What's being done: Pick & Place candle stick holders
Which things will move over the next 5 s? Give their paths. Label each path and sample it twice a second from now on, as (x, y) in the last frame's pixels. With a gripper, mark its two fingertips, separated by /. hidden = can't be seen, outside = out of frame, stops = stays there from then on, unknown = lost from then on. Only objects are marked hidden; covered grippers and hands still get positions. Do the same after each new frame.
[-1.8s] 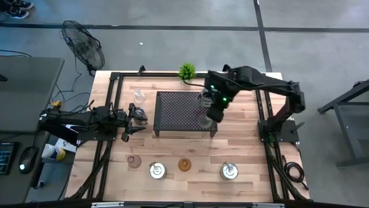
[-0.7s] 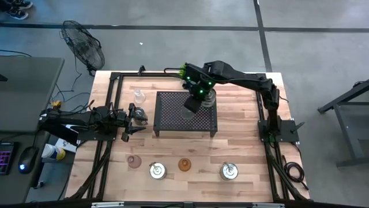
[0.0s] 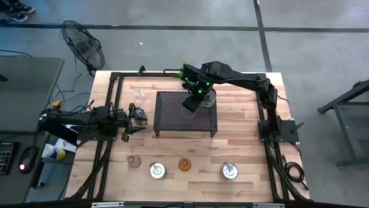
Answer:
robot's right gripper: (192, 106)/(192, 105) (192, 106)/(192, 106) (192, 106)/(193, 106) (194, 107)/(194, 107) (194, 107)/(194, 107) (193, 107)/(194, 105) (193, 106)/(195, 102) (195, 103)/(197, 98) (202, 95)/(204, 89) (210, 96)/(212, 89) (205, 106)/(206, 99)

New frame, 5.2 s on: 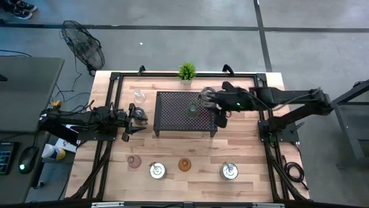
robot's left gripper: (148, 121)/(147, 128) (148, 115)/(148, 122) (153, 110)/(154, 118) (175, 100)/(176, 107) (181, 100)/(183, 110) (189, 102)/(190, 113) (192, 101)/(192, 113) (193, 100)/(193, 112) (195, 99)/(196, 111) (200, 102)/(201, 113) (201, 101)/(201, 111)
robot's right gripper: (206, 108)/(208, 102) (216, 108)/(218, 102) (221, 108)/(223, 102) (221, 110)/(223, 104) (222, 112)/(224, 106) stops

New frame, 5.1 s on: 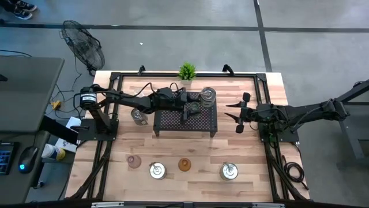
green glass candlestick holder: (193, 110) (194, 110) (192, 107) (187, 104) (181, 102) (174, 100) (169, 98) stops
robot's left gripper: (201, 101)/(201, 111) (201, 103)/(201, 108) (197, 100)/(198, 105) (191, 96)/(193, 100) (185, 96)/(187, 100) (178, 91)/(181, 94) (170, 86)/(174, 88) (166, 86)/(171, 87) (167, 87)/(172, 89) (168, 88)/(173, 91) (168, 89)/(173, 92)

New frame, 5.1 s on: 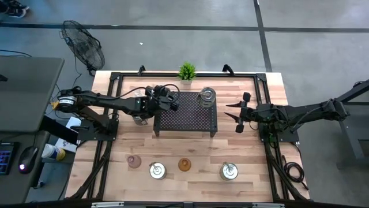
robot's left gripper: (168, 89)/(173, 92) (167, 89)/(175, 94) (167, 89)/(175, 94) (166, 86)/(175, 91) (166, 85)/(174, 91) (165, 82)/(173, 88) (155, 81)/(163, 88) (137, 91)/(146, 93) (129, 103)/(138, 104) (126, 109)/(136, 110) (126, 109)/(135, 111)

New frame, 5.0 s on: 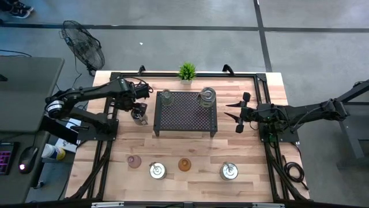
robot's left gripper: (126, 109)/(135, 111) (124, 109)/(133, 112) (127, 110)/(134, 112) (129, 111)/(132, 112) (130, 112)/(130, 112) (130, 112)/(130, 112) (130, 112)/(130, 112) (130, 111)/(130, 111) (132, 108)/(132, 108) (131, 108)/(131, 108) (129, 104)/(129, 104)

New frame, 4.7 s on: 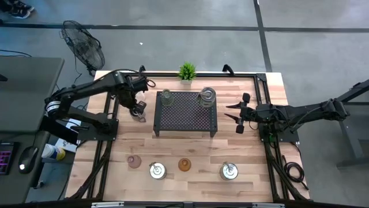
smoky grey glass candlestick holder: (138, 113) (138, 110) (144, 112) (146, 117) (154, 118) (167, 120) (170, 114) (173, 118) (175, 118) stops
robot's left gripper: (130, 106)/(130, 106) (130, 104)/(130, 104) (135, 104)/(135, 104) (138, 109)/(138, 109) (146, 110)/(146, 110) (160, 110)/(160, 110) (163, 105)/(163, 105) (166, 108)/(166, 108) (170, 107)/(170, 107) (170, 105)/(170, 105) (170, 103)/(171, 104)

